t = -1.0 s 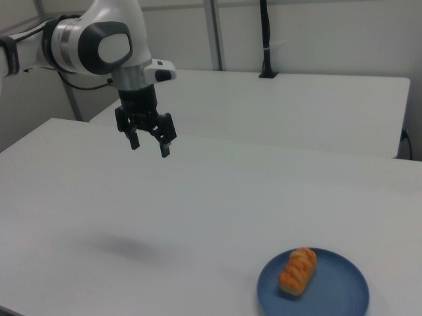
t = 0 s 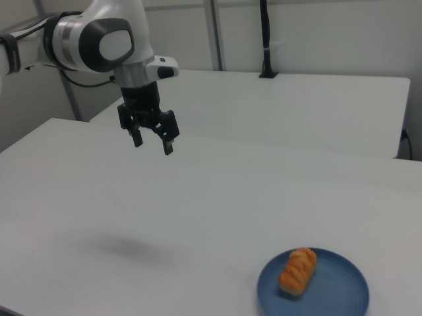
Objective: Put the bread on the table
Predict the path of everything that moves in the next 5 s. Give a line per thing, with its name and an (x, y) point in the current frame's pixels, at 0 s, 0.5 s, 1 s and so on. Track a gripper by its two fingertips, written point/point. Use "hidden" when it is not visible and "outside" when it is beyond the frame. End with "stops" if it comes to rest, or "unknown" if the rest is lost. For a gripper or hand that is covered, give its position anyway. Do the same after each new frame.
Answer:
golden bread roll: (298, 271) (298, 271) (298, 271) (298, 271) (298, 271) (300, 272) (295, 264) (243, 197) (184, 162) (119, 163) (71, 166)
black robot gripper: (139, 145)/(168, 154) (174, 156)/(207, 165) (209, 174)/(245, 184) (246, 220)/(283, 233) (278, 260)/(314, 273) (288, 267)/(309, 275) (290, 265)/(299, 269) (240, 197)/(247, 200) (182, 162)/(188, 164) (115, 164)/(121, 166) (68, 168)/(73, 170)

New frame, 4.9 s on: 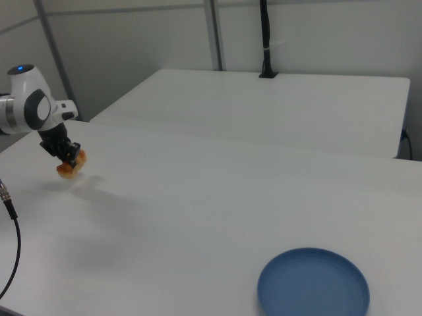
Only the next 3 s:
black robot gripper: (68, 165)/(73, 167) (67, 173)/(73, 175) (58, 170)/(78, 176) (57, 145)/(80, 153) (76, 132)/(100, 140) (115, 139)/(143, 148) (140, 144)/(169, 153)

